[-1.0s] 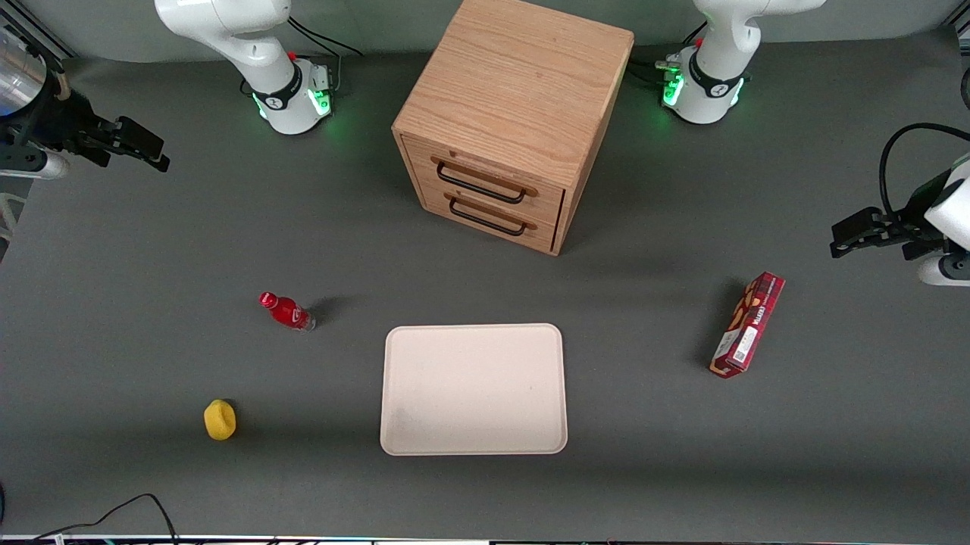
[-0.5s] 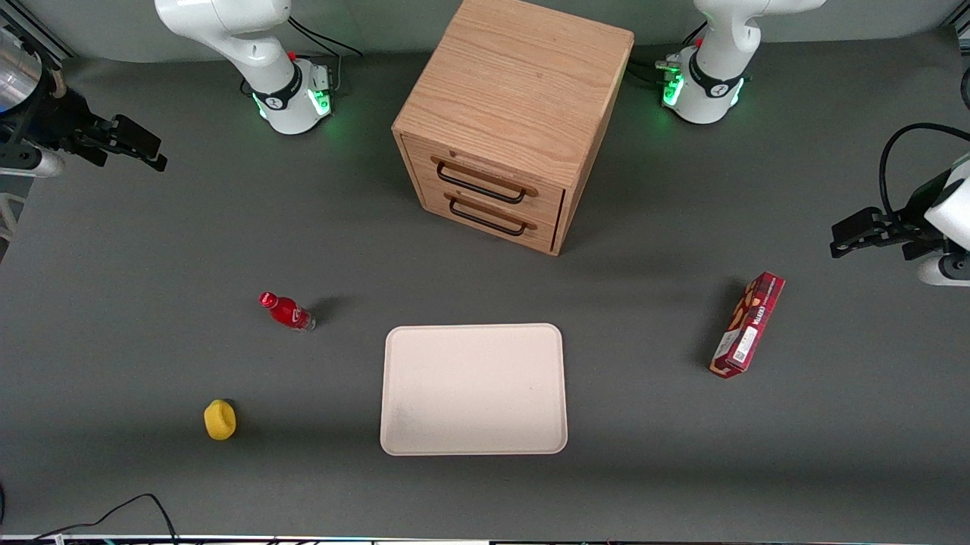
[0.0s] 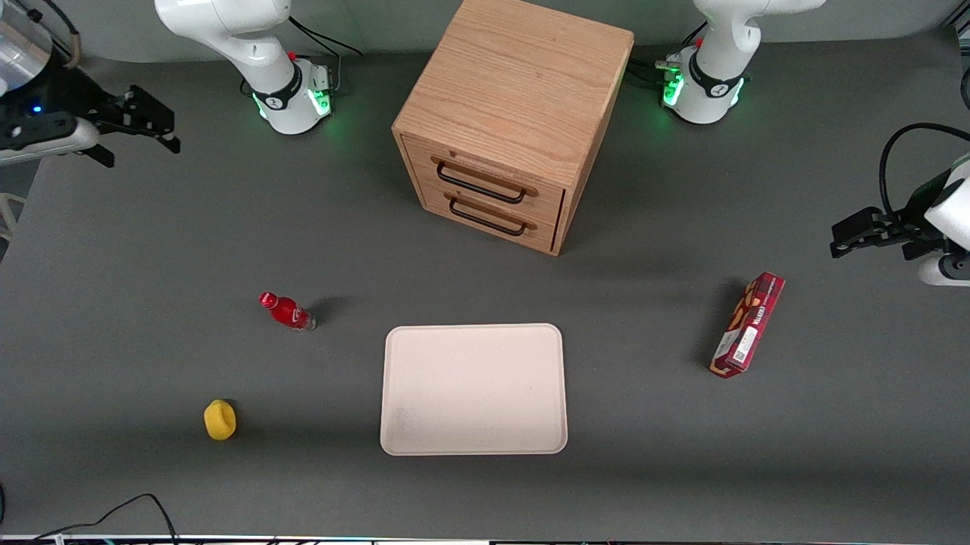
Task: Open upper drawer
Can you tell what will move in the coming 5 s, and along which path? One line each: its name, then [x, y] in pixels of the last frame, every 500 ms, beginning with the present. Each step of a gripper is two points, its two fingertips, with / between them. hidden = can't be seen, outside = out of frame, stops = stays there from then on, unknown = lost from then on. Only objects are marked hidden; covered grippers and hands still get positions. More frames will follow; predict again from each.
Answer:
wooden upper drawer with black handle: [506, 120] [506, 120] [506, 120] [506, 120] [506, 120] [504, 125] [493, 149] [478, 181] [466, 210] [453, 239] [453, 239]
gripper: [117, 162]/[177, 149] [291, 167]/[334, 128] [407, 205]/[433, 160] [454, 226]/[476, 184] [469, 226]/[491, 185] [473, 232]/[494, 191] [455, 267]/[479, 228] [434, 296]/[460, 258] [418, 327]/[445, 289] [387, 358]/[416, 321] [364, 358]/[396, 314]

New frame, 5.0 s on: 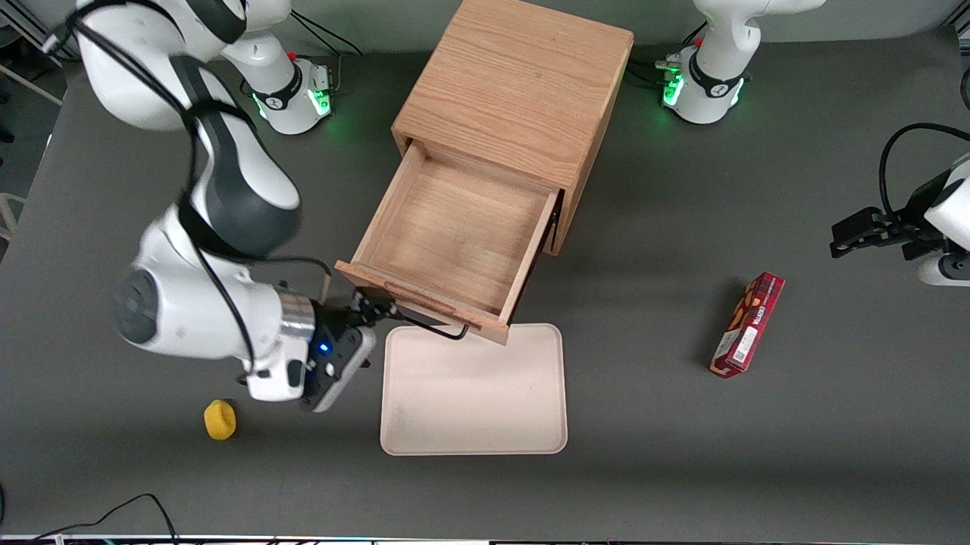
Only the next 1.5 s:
gripper: [367, 360]/[399, 317] [287, 267]/[342, 236] [134, 190]/[196, 188] [147, 169]/[198, 173]

